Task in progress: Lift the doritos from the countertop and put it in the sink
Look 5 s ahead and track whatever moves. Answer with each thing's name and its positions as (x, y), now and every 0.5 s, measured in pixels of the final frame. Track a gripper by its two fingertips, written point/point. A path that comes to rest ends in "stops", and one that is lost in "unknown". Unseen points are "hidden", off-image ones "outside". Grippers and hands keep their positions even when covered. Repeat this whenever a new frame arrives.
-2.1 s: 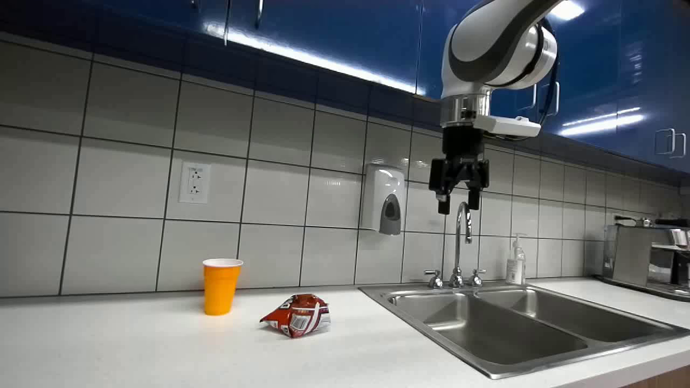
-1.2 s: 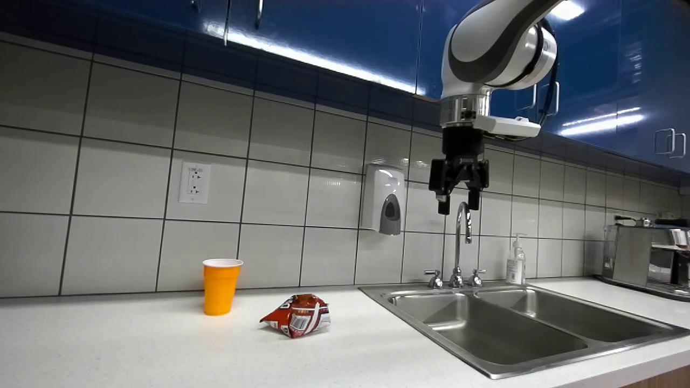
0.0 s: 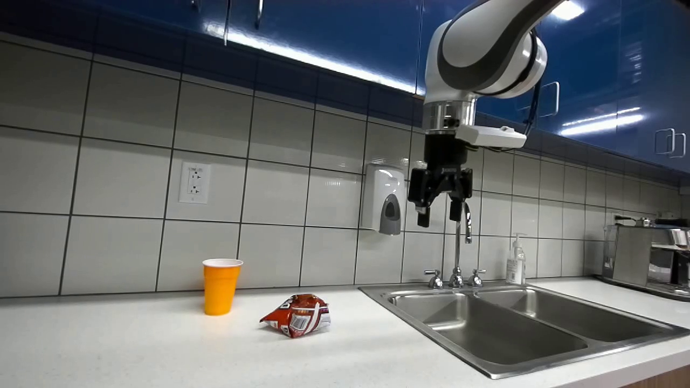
gripper: (452, 220)/(425, 226) (428, 227)/(397, 233) (401, 250)/(369, 258) (375, 261)/(344, 270) (351, 267)/(319, 277) (336, 274)/(303, 283) (333, 278)/(300, 287) (333, 281)/(302, 290) (329, 287)/(297, 296) (326, 291)/(296, 300) (316, 297)/(304, 301)

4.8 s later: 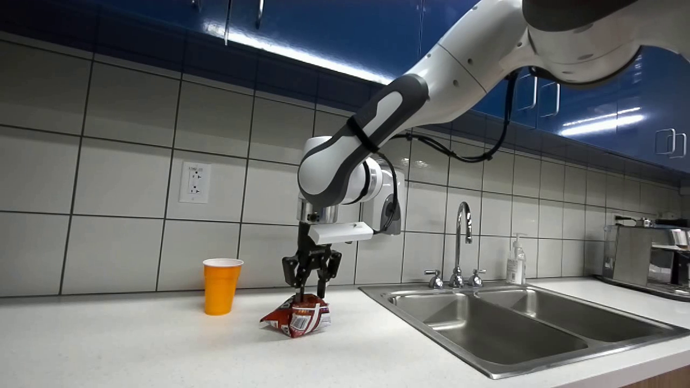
red Doritos bag: (298, 316) (303, 315) (303, 311) (303, 288) (320, 272) (356, 266) (386, 265) (410, 269) (429, 277) (444, 288) (449, 306)
gripper: (320, 296)/(300, 302) (311, 298)/(310, 298) (311, 297)/(311, 297) (308, 270)/(307, 270) (326, 257)/(326, 257) (361, 251)/(361, 251) (391, 253)/(391, 253) (415, 257)/(415, 257) (436, 262)/(435, 262) (454, 275)/(454, 275) (458, 294)/(458, 294)

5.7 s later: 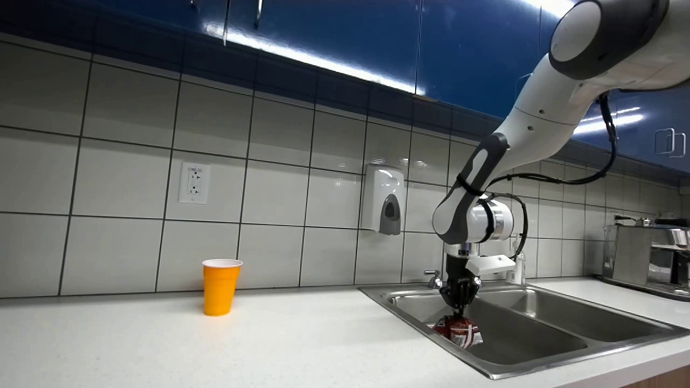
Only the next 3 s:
red Doritos bag: (456, 332) (465, 348) (464, 358) stops
gripper: (459, 320)/(458, 320) (467, 336)/(467, 336) (467, 349)/(467, 349) (468, 347)/(462, 350) (474, 332)/(456, 339) (472, 306)/(452, 313) (476, 286)/(455, 292)

